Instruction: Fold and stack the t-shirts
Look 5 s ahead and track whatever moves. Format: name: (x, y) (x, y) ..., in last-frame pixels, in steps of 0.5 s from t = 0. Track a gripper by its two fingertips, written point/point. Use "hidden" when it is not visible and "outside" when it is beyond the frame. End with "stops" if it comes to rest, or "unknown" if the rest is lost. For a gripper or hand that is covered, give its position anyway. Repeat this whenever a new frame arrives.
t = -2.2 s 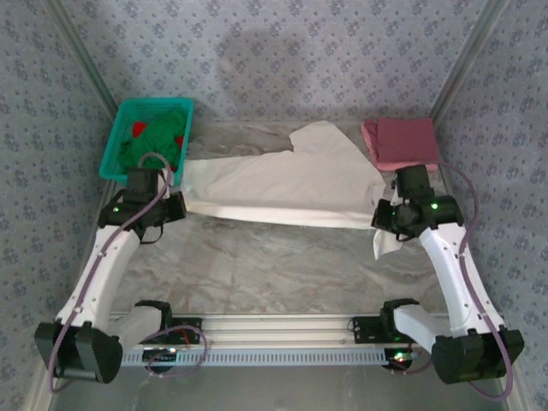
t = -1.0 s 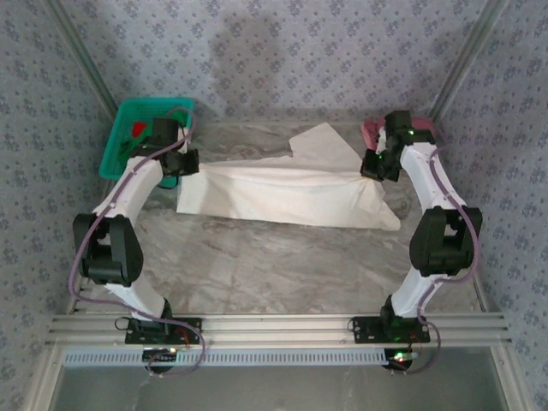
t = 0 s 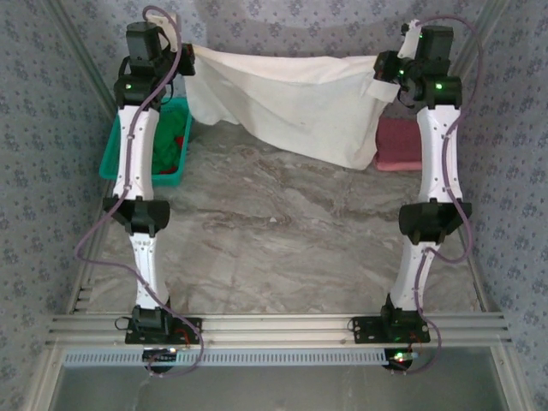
white t-shirt: (298, 102) (286, 152) (285, 204) (285, 204) (284, 204) (284, 204) (284, 204) (283, 211) stops
robot's left gripper: (187, 48)/(187, 48) (184, 163)/(184, 163) (159, 219)/(182, 214) (191, 213)/(211, 211) (202, 173)/(221, 170) (209, 178)/(219, 176) (215, 182)/(215, 182) (200, 182)/(200, 182) (199, 193)/(199, 193) stops
robot's right gripper: (379, 60)/(380, 60) (365, 136)/(366, 136) (361, 211)/(378, 217) (349, 216)/(362, 224) (357, 204)/(368, 213) (358, 201)/(368, 211) (362, 200)/(372, 210) (365, 205)/(366, 206) (350, 186)/(358, 192) (343, 180)/(350, 185) (347, 174)/(347, 175)

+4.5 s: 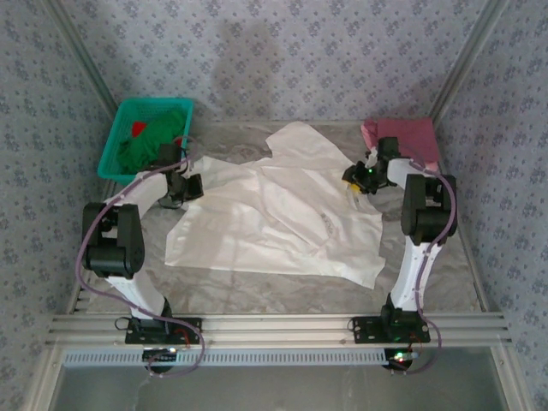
white t-shirt: (281, 212) (281, 212) (289, 214) (294, 215) (295, 214) (296, 214) (297, 213) (297, 213) (295, 212) (287, 195) (291, 187)
robot's left gripper: (200, 194)/(200, 194) (200, 192)/(200, 192) (201, 193)/(201, 193) (209, 193)/(209, 193) (186, 194)/(186, 194) (213, 172)/(225, 170) (229, 161)/(244, 160) (241, 157)/(254, 154) (243, 143)/(243, 143) (204, 123)/(204, 123) (196, 114)/(205, 109)
robot's right gripper: (343, 180)/(351, 186) (347, 174)/(347, 175) (384, 166)/(385, 167) (389, 169)/(389, 169) (396, 170)/(396, 171) (380, 167)/(380, 168) (379, 167)/(379, 168) (378, 166)/(379, 166) (379, 166)/(379, 167) (385, 160)/(386, 160) (387, 137)/(391, 141)

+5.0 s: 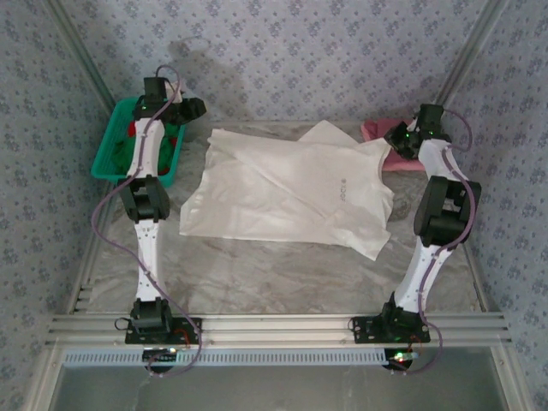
white t-shirt: (291, 187) (291, 187) (292, 188) (292, 188) (292, 188) (292, 187) (295, 194) (298, 200) (301, 205) stops
robot's left gripper: (196, 113)/(205, 109) (207, 115)/(221, 114) (227, 212)/(244, 213) (228, 207)/(244, 208) (225, 209)/(241, 211) (216, 210)/(233, 212) (207, 221)/(225, 222) (195, 233)/(213, 228) (187, 242)/(203, 233) (199, 237)/(199, 237) (193, 234)/(193, 234)
robot's right gripper: (387, 137)/(391, 141) (386, 149)/(395, 159) (388, 234)/(393, 244) (384, 232)/(387, 238) (389, 233)/(390, 234) (390, 220)/(390, 220) (354, 242)/(355, 242) (390, 272)/(391, 272) (387, 261)/(388, 261) (365, 251)/(374, 258) (340, 245)/(350, 249)

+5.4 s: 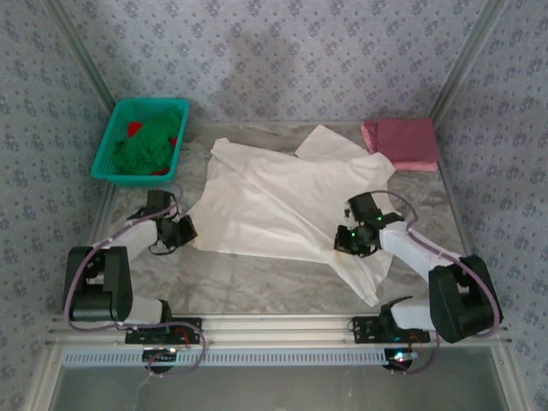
white t-shirt: (300, 206) (300, 206) (299, 206) (297, 206) (296, 206) (296, 206) (296, 206) (293, 203) (288, 196) (289, 189) (288, 195)
robot's left gripper: (194, 236)/(194, 236) (194, 236)/(194, 236) (193, 236)/(193, 236) (193, 235)/(193, 235) (189, 232)/(189, 232) (190, 229)/(190, 229) (190, 229)/(190, 229) (189, 228)/(189, 228) (183, 231)/(183, 231) (179, 222)/(179, 222) (182, 229)/(182, 229)
robot's right gripper: (337, 247)/(338, 247) (340, 246)/(352, 250) (339, 244)/(340, 244) (345, 254)/(354, 258) (365, 279)/(375, 289) (352, 286)/(364, 297) (356, 284)/(370, 296) (353, 281)/(354, 282) (379, 246)/(380, 247) (382, 229)/(383, 229) (384, 227)/(385, 228)

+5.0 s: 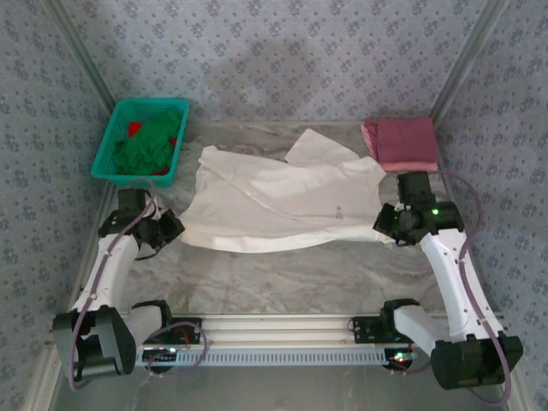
white t-shirt: (288, 195) (292, 189) (292, 187) (292, 193) (291, 200) (293, 212) (293, 212) (293, 212) (292, 210) (283, 180) (283, 178)
robot's left gripper: (182, 229)/(182, 229) (182, 206)/(182, 206) (184, 201)/(184, 201) (187, 234)/(187, 234) (192, 240)/(192, 240) (192, 247)/(193, 245) (195, 241)/(196, 240) (215, 181)/(215, 181) (223, 179)/(223, 179) (225, 148)/(225, 148) (227, 145)/(233, 143)
robot's right gripper: (384, 227)/(385, 227) (382, 206)/(383, 206) (385, 199)/(386, 200) (396, 223)/(397, 224) (393, 232)/(395, 234) (383, 232)/(391, 238) (361, 243)/(372, 250) (360, 209)/(361, 209) (345, 184)/(346, 184) (328, 151)/(329, 151) (332, 150)/(336, 153)

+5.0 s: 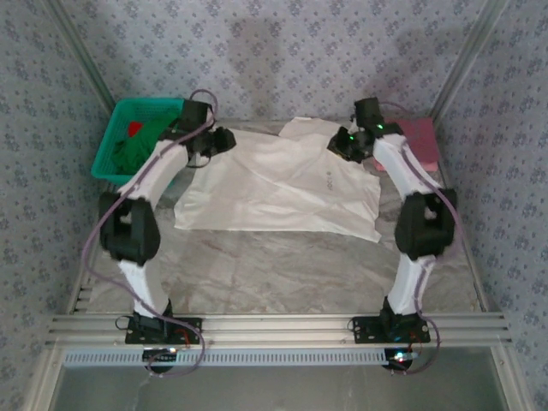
robot's left gripper: (226, 145)/(232, 143) (275, 200)/(282, 203) (277, 205)/(284, 207) (274, 208)/(282, 210) (250, 209)/(260, 210) (190, 241)/(202, 234) (190, 242)/(200, 235) (185, 211)/(195, 206) (193, 199)/(207, 195) (190, 200)/(202, 197) (200, 199)/(200, 199)
robot's right gripper: (331, 149)/(336, 152) (355, 206)/(361, 210) (336, 203)/(344, 206) (335, 204)/(336, 204) (341, 201)/(341, 202) (341, 232)/(342, 232) (323, 237)/(323, 237) (334, 250)/(335, 250) (336, 244)/(336, 244) stops

